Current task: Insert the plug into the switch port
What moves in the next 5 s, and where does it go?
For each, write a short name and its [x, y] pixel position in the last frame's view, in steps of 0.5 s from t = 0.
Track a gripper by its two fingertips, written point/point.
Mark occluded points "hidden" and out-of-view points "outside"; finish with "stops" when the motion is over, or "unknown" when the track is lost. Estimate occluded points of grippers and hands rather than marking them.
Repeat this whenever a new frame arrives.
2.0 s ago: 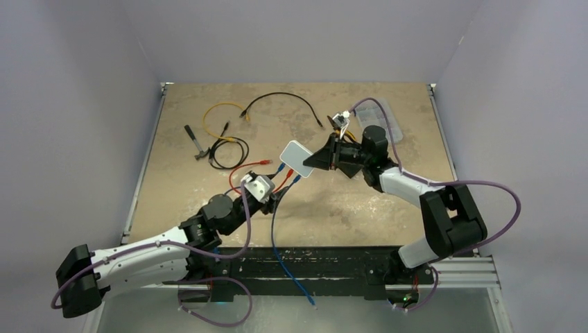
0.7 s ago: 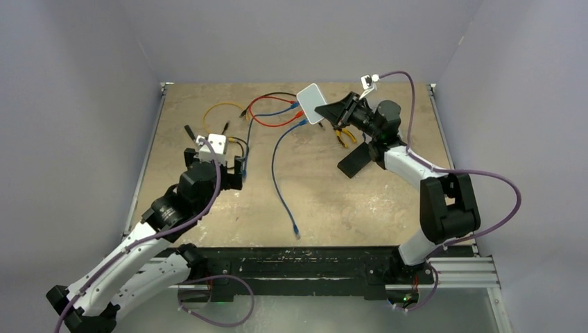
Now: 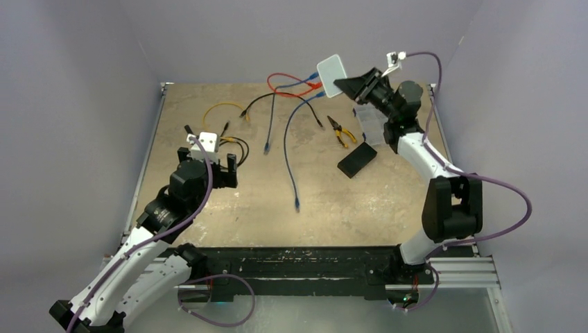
white network switch: [333, 75] [430, 61] [451, 111] [443, 143] [435, 159] [432, 165] [428, 170] stops
black network switch: [356, 160] [356, 160] [356, 160] [356, 160] [356, 160] [356, 160] [356, 160] [356, 160] [356, 160] [356, 160] [343, 179]
red ethernet cable: [292, 86] [408, 43] [430, 93] [429, 123] [429, 134] stops
long blue ethernet cable: [296, 147] [364, 95] [377, 117] [371, 129] [369, 132] stops
short blue ethernet cable: [283, 105] [385, 59] [431, 89] [417, 105] [414, 111] stops
robot's right gripper: [337, 80]/[339, 81] [432, 51]/[434, 54] [448, 117]/[449, 121] [440, 144]/[441, 148] [431, 153]/[434, 171] [436, 155]/[440, 179] [427, 142]/[440, 163] [385, 136]/[407, 148] [358, 151]/[381, 160] [348, 151]/[370, 162] [339, 176]/[357, 178]

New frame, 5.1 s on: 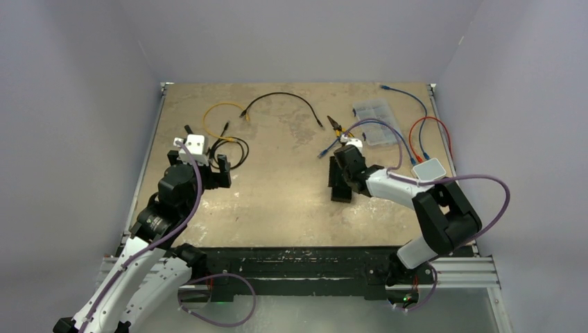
black network switch: [341, 182] [323, 182] [308, 182] stops
yellow ethernet cable: [224, 121] [224, 121] [224, 121] [224, 121] [224, 121] [224, 121] [224, 121] [224, 122] [235, 129] [221, 109] [238, 144]
robot's left gripper: [198, 160]/[229, 163] [200, 161]/[230, 165] [204, 163]/[234, 167] [208, 156]/[234, 153] [212, 134]/[221, 131] [208, 141]/[213, 139] [203, 130]/[211, 126] [208, 133]/[214, 130] [212, 135]/[213, 135] [200, 109]/[201, 109] [216, 160]/[217, 159]
robot's right gripper: [333, 179]/[351, 179] [301, 188]/[314, 177] [298, 187]/[312, 171] [299, 160]/[320, 145] [301, 157]/[324, 144] [303, 159]/[325, 146] [303, 159]/[326, 147] [305, 159]/[328, 148] [306, 159]/[329, 147] [303, 159]/[326, 147] [288, 170]/[306, 158]

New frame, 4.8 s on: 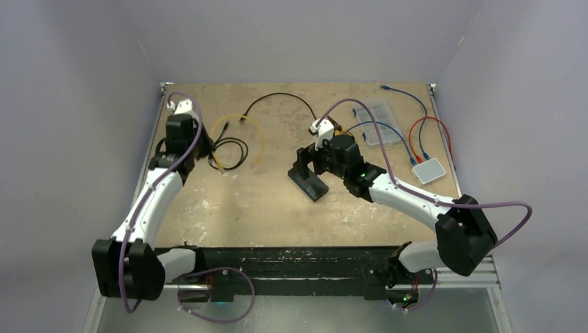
yellow ethernet cable: [236, 140] [242, 151] [247, 162] [248, 162] [248, 167] [243, 171] [241, 180] [243, 190] stops
robot's left gripper: [211, 142]/[212, 142] [219, 165]/[219, 164] [223, 167]/[224, 166] [224, 167]/[225, 166] [224, 167]/[228, 165] [237, 154]/[250, 164] [258, 173]/[262, 198] [265, 185]/[265, 204] [267, 192]/[267, 203] [268, 194]/[268, 202] [269, 196]/[269, 197]
robot's right gripper: [294, 164]/[314, 151] [263, 195]/[275, 177] [230, 209]/[243, 187] [235, 193]/[237, 189] [242, 192]/[242, 191] [261, 187]/[261, 185] [269, 190]/[269, 188] [268, 197]/[268, 195] [269, 198]/[269, 196] [270, 198]/[269, 195] [271, 197]/[271, 191]

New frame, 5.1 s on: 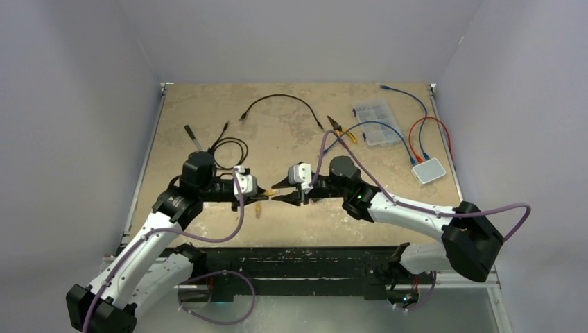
black network switch: [308, 182] [308, 182] [306, 182] [303, 182] [299, 181] [296, 182] stops
robot's left gripper: [269, 194]/[269, 196] [256, 183]/[257, 184] [249, 178]/[250, 179] [251, 177]/[252, 178] [260, 174]/[261, 175] [269, 179]/[270, 180] [267, 181]/[268, 182] stops
robot's right gripper: [272, 197]/[272, 187] [286, 183]/[302, 163] [300, 188]/[319, 173] [304, 193]/[322, 179] [302, 192]/[315, 181] [295, 191]/[306, 181] stops

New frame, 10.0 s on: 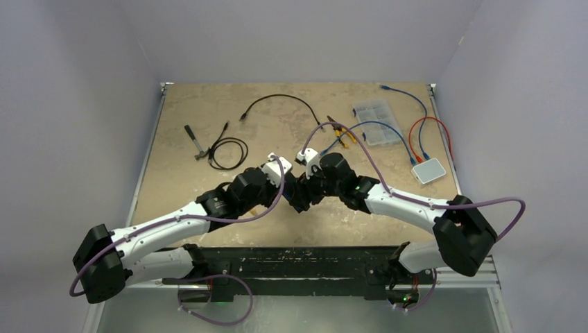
black network switch: [294, 192] [293, 191] [292, 190] [291, 190] [292, 190] [293, 190] [295, 186] [295, 182] [295, 182] [298, 179] [311, 179]
yellow ethernet cable: [249, 197] [250, 196] [251, 196] [251, 196] [251, 196] [253, 196] [254, 193] [255, 191] [256, 189] [260, 188] [262, 183]
robot's left gripper: [273, 183]/[279, 188] [271, 180]/[279, 186] [269, 185]/[275, 188] [266, 180]/[272, 184] [266, 185]/[270, 188] [269, 185]/[270, 186] [274, 179]/[275, 180] [268, 172]/[269, 173] [274, 174]/[276, 176] [253, 157]/[270, 166] [227, 155]/[249, 163]
robot's right gripper: [290, 201]/[301, 190] [289, 200]/[300, 188] [289, 200]/[299, 188] [288, 199]/[299, 187] [288, 200]/[298, 188] [288, 199]/[298, 187] [290, 196]/[300, 184] [288, 191]/[298, 179] [292, 192]/[302, 181] [300, 188]/[313, 179] [308, 187]/[323, 180]

